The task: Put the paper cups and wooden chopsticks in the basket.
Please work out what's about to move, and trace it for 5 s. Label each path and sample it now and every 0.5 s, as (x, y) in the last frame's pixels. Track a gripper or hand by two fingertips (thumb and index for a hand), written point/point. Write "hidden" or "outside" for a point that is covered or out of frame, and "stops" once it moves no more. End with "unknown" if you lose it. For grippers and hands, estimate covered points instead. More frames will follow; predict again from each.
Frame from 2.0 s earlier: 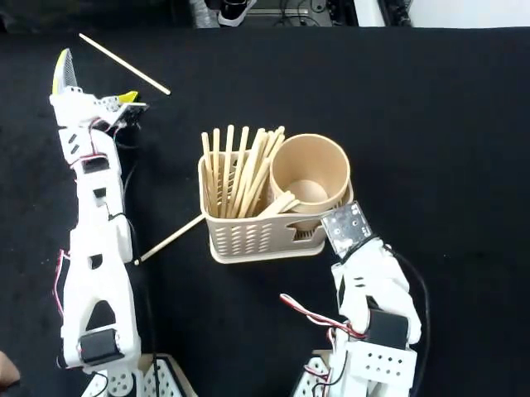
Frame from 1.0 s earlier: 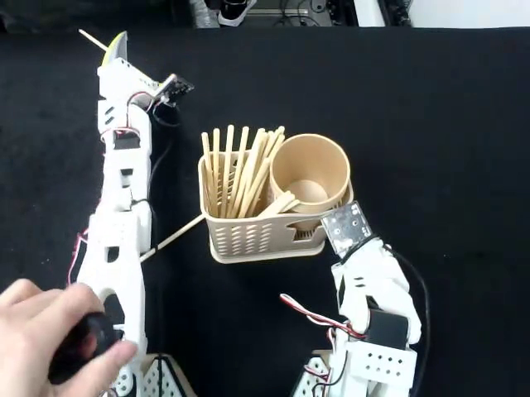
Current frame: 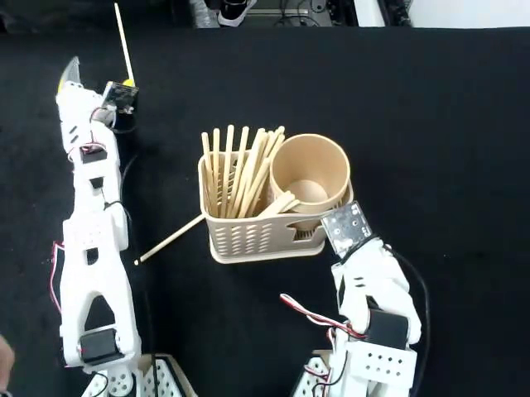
left gripper: (77, 57)/(131, 80) (65, 55)/(125, 53) (83, 71)/(142, 69) (90, 80)/(148, 74) (91, 82)/(147, 74) (91, 82)/(147, 74) (91, 82)/(147, 74) (90, 85)/(147, 76) (93, 88)/(143, 83) (105, 90)/(134, 86) (115, 91)/(127, 88)
human hand: (2, 392)/(10, 364) (8, 391)/(14, 369) (20, 354)/(41, 383) (29, 351)/(57, 389) (14, 370)/(60, 374) (11, 378)/(71, 369) (7, 377)/(73, 372) (20, 383)/(70, 390) (26, 377)/(76, 390) (18, 363)/(77, 387) (25, 362)/(82, 381)

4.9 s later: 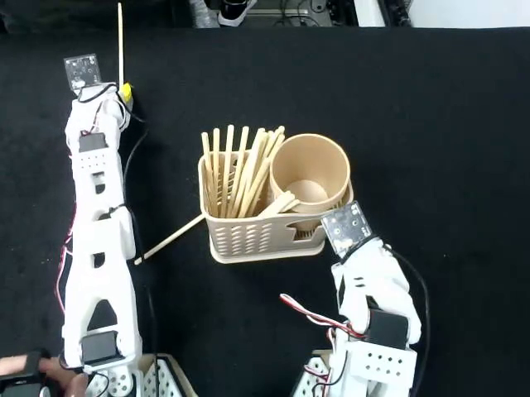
wooden chopstick: (121, 48) (117, 69) (113, 90) (114, 115) (120, 145) (127, 176) (129, 188) (129, 188) (129, 188) (125, 179) (120, 156)
left gripper: (116, 88)/(128, 84) (112, 107)/(123, 105) (108, 126)/(118, 125) (104, 152)/(116, 153) (101, 190)/(120, 193) (99, 227)/(124, 232) (98, 216)/(133, 221) (118, 165)/(149, 170) (126, 158)/(147, 162) (127, 150)/(136, 151) (118, 129)/(129, 130)

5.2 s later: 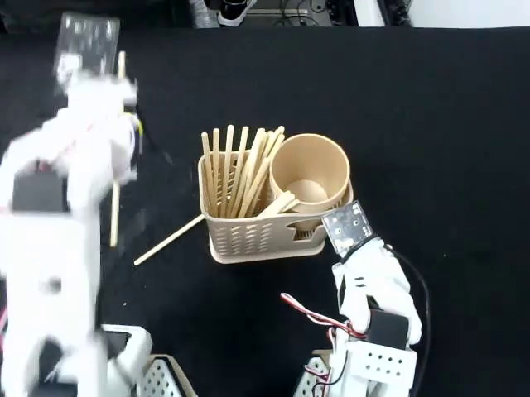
wooden chopstick: (118, 149) (135, 144) (192, 159) (228, 177) stops
wooden chopstick: (182, 232) (182, 232) (182, 232) (182, 232) (182, 232) (182, 232) (180, 227) (156, 190) (127, 125) (165, 102) (203, 119)
left gripper: (115, 122)/(127, 122) (121, 140)/(140, 137) (179, 146)/(193, 148) (183, 146)/(231, 162) (108, 178)/(159, 189) (133, 219)/(167, 239) (150, 240)/(170, 258) (135, 215)/(144, 220) (121, 164)/(130, 167) (184, 152)/(195, 153) (206, 170)/(219, 172)

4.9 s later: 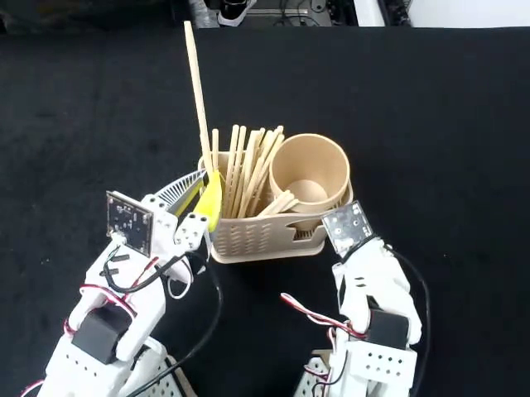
wooden chopstick: (230, 178) (230, 178) (230, 178) (227, 177) (188, 176) (127, 176) (117, 182) (99, 188) (99, 188) (106, 186) (121, 183)
wooden chopstick: (201, 114) (212, 147) (236, 178) (233, 177) (194, 177) (132, 177) (122, 182) (105, 189) (105, 189) (113, 188) (128, 184)
beige plastic basket: (272, 207) (272, 207) (272, 207) (270, 205) (227, 205) (157, 207) (155, 208) (139, 212) (139, 212) (146, 210) (161, 206)
stack of paper cups: (309, 179) (309, 179) (309, 179) (305, 180) (260, 180) (190, 179) (183, 190) (169, 186) (169, 186) (176, 185) (192, 179)
bundle of wooden chopsticks: (244, 175) (244, 175) (244, 175) (241, 174) (199, 172) (132, 170) (125, 178) (106, 184) (106, 184) (113, 183) (129, 179)
left gripper: (205, 170)/(217, 170) (212, 175)/(230, 179) (194, 183)/(217, 188) (191, 186)/(207, 190) (158, 187)/(169, 189) (89, 182)/(100, 184) (72, 181)/(111, 180) (27, 206)/(57, 197) (33, 253)/(46, 247) (64, 264)/(73, 261) (82, 261)/(91, 259)
right gripper: (343, 259)/(351, 256) (343, 259)/(351, 256) (343, 259)/(351, 256) (343, 259)/(351, 256) (346, 258)/(354, 254) (350, 256)/(359, 252) (349, 256)/(358, 252) (345, 256)/(354, 253) (338, 270)/(346, 266) (337, 275)/(345, 271) (337, 275)/(345, 271)

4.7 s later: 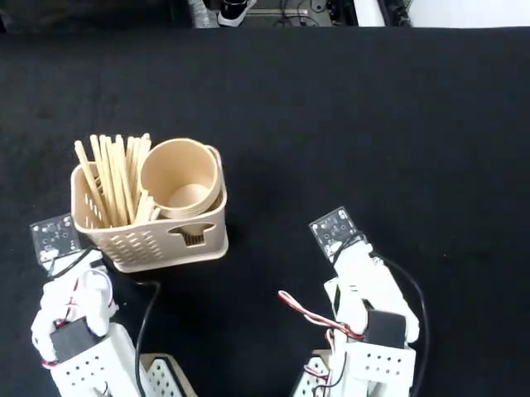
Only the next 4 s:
wooden chopstick: (112, 185) (128, 181) (134, 180) stops
wooden chopstick: (118, 187) (135, 182) (141, 181) stops
beige plastic basket: (151, 209) (168, 205) (174, 203) stops
stack of paper cups: (181, 184) (199, 177) (205, 174) stops
bundle of wooden chopsticks: (118, 182) (136, 178) (142, 177) stops
left gripper: (72, 264)/(81, 261) (88, 259)/(97, 257) (81, 261)/(91, 259) (73, 264)/(82, 261) stops

